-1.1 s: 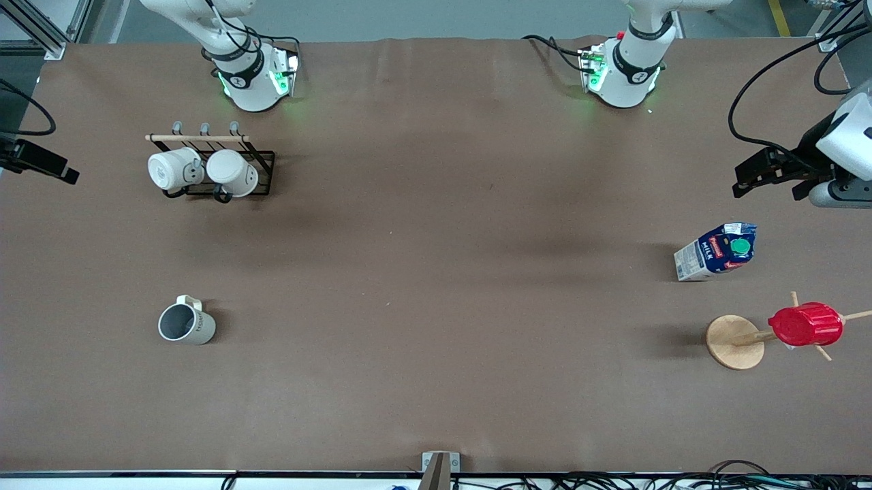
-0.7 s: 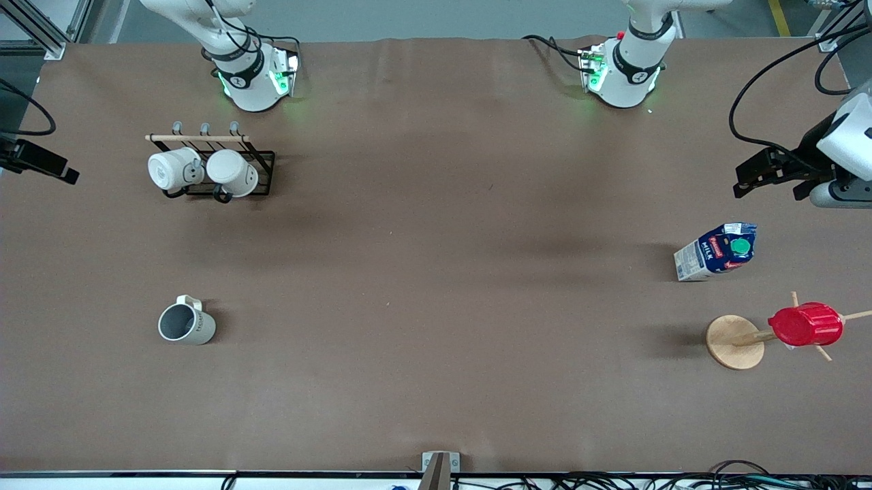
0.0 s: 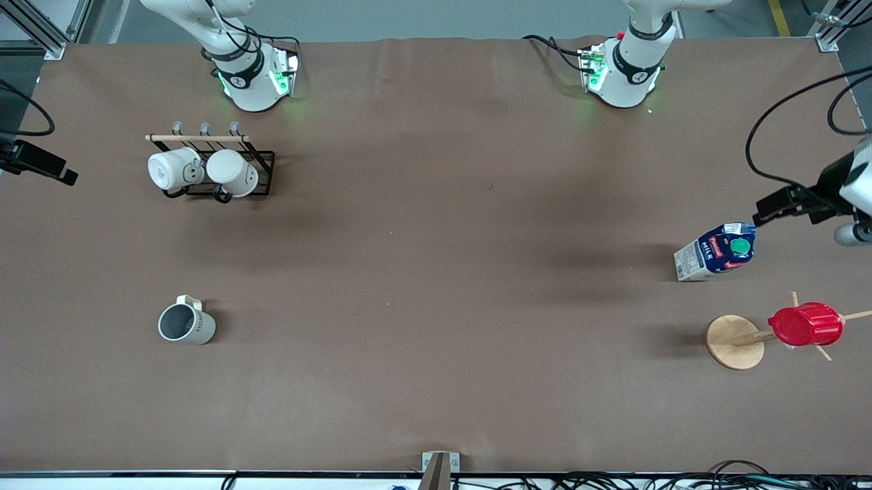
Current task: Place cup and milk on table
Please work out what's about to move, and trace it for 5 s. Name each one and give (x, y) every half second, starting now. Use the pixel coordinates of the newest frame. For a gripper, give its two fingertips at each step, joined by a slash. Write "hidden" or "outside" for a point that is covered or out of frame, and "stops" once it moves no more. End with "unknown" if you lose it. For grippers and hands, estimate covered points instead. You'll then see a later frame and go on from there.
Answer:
grey mug: (187, 321) (187, 321) (187, 321) (187, 321) (187, 321) (191, 320) (230, 307) (306, 285) (383, 263) (428, 251) (428, 252)
blue and white milk carton: (715, 252) (715, 252) (715, 252) (715, 252) (715, 252) (716, 251) (708, 249) (653, 254) (597, 258) (547, 259) (504, 255)
robot's left gripper: (758, 223)/(809, 220) (748, 254)/(792, 250) (736, 259)/(778, 255) (723, 257)/(763, 253) (719, 252)/(759, 250) (727, 250)/(751, 248) (737, 241)/(756, 241) (704, 247)/(726, 251) (626, 262)/(646, 267) (542, 243)/(561, 246) (495, 246)/(513, 249)
robot's right gripper: (24, 170)/(74, 180) (29, 191)/(79, 199) (109, 270)/(151, 274) (139, 308)/(178, 310) (147, 325)/(181, 325) (162, 328)/(166, 328) (204, 308)/(206, 309) (343, 271)/(345, 271) (405, 240)/(407, 240) (409, 251)/(411, 252) (405, 252)/(424, 254)

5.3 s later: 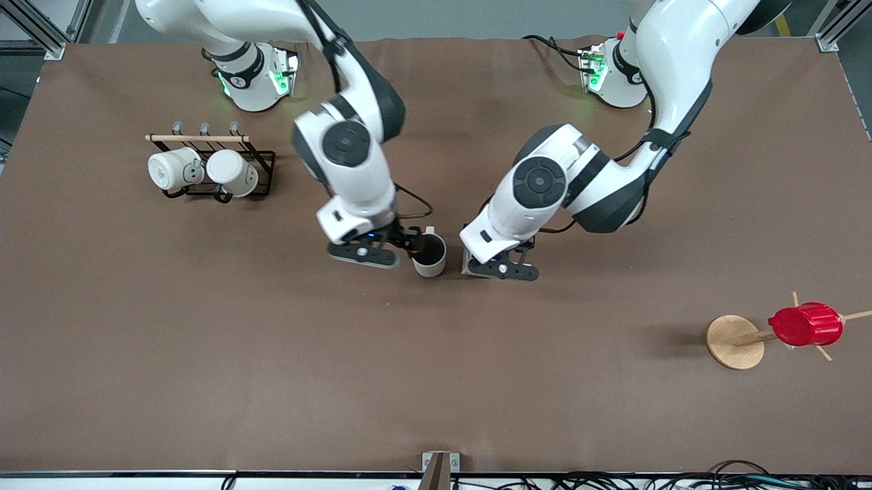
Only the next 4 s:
robot's left gripper: (480, 246)/(498, 249) (469, 243)/(487, 245) (468, 245)/(485, 247) (459, 250)/(499, 253) (509, 235)/(557, 235) (624, 213)/(674, 217) (715, 192)/(769, 195) (727, 188)/(784, 190) (730, 192)/(788, 193)
robot's right gripper: (372, 247)/(410, 253) (221, 228)/(266, 242) (58, 187)/(112, 199) (8, 180)/(67, 189) (21, 178)/(79, 186) (29, 175)/(87, 182) stops

